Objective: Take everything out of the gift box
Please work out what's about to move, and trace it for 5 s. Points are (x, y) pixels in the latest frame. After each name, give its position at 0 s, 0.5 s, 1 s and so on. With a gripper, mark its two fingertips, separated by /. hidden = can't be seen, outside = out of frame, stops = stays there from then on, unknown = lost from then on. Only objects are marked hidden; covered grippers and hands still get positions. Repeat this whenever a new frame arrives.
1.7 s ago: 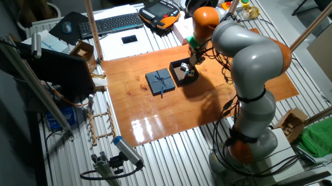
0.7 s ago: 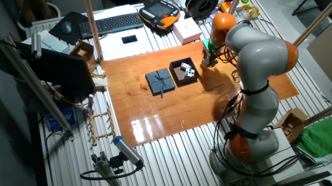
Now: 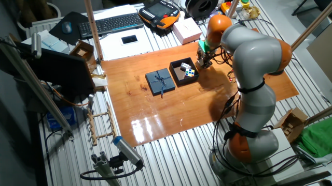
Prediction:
robot gripper: (198, 61)/(204, 67) (197, 62)/(203, 67) (197, 61)/(204, 67) (197, 58)/(206, 67) (199, 55)/(207, 64) (197, 53)/(205, 63) (193, 54)/(202, 61) (189, 54)/(199, 60) (186, 56)/(198, 61) (183, 57)/(196, 61) (182, 57)/(194, 62)

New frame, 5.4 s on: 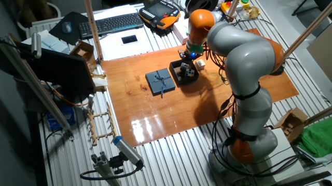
robot gripper: (181, 57)/(193, 63) (182, 57)/(191, 65) (182, 58)/(190, 66) (183, 60)/(188, 68) (183, 61)/(187, 69) (183, 62)/(187, 70) (183, 63)/(186, 71) (183, 64)/(186, 71) stops

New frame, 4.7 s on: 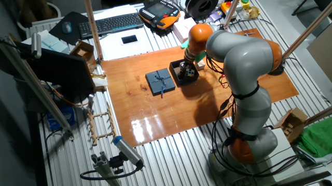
small white rectangular box: (186, 67) (186, 67) (186, 67) (186, 66) (186, 65) (187, 63) (190, 61) (196, 59) (203, 59) (207, 61) (209, 63)
robot gripper: (183, 66)/(186, 71) (183, 66)/(185, 71) (184, 66)/(185, 70) (184, 65)/(185, 69) (184, 63)/(186, 67) (185, 61)/(187, 65) (187, 58)/(189, 63) (194, 56)/(195, 60) (201, 56)/(202, 60) (205, 57)/(206, 62) (207, 60)/(208, 64)

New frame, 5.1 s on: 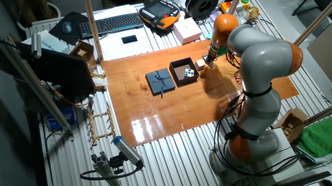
robot gripper: (208, 60)/(208, 64) (208, 61)/(208, 66) (208, 63)/(208, 67) (207, 62)/(208, 68) (207, 59)/(208, 68) (200, 59)/(205, 67) (193, 59)/(201, 66) (185, 59)/(197, 65) (181, 65)/(195, 69) (181, 68)/(195, 71) (182, 70)/(196, 72)

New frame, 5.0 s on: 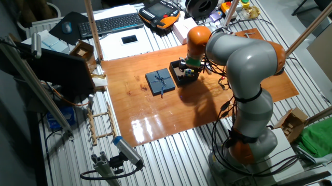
Rubik's cube: (190, 73) (190, 73) (190, 73) (189, 73) (189, 73) (190, 71) (194, 69) (200, 67) (205, 68) (206, 71) (205, 72)
robot gripper: (182, 70)/(196, 72) (182, 70)/(196, 73) (183, 71)/(196, 74) (185, 72)/(193, 74) (185, 72)/(193, 73) (186, 69)/(194, 71) (190, 67)/(198, 69) (196, 65)/(204, 67) (201, 66)/(210, 68) (202, 70)/(211, 72) (201, 71)/(209, 73)

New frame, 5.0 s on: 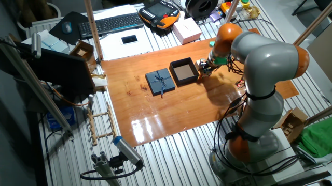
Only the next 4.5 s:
robot gripper: (201, 71)/(209, 73) (200, 71)/(209, 73) (200, 72)/(209, 74) (198, 71)/(211, 73) (199, 67)/(212, 70) (199, 62)/(212, 66) (197, 56)/(207, 61) (195, 53)/(202, 60) (192, 53)/(198, 60) (191, 54)/(196, 61)

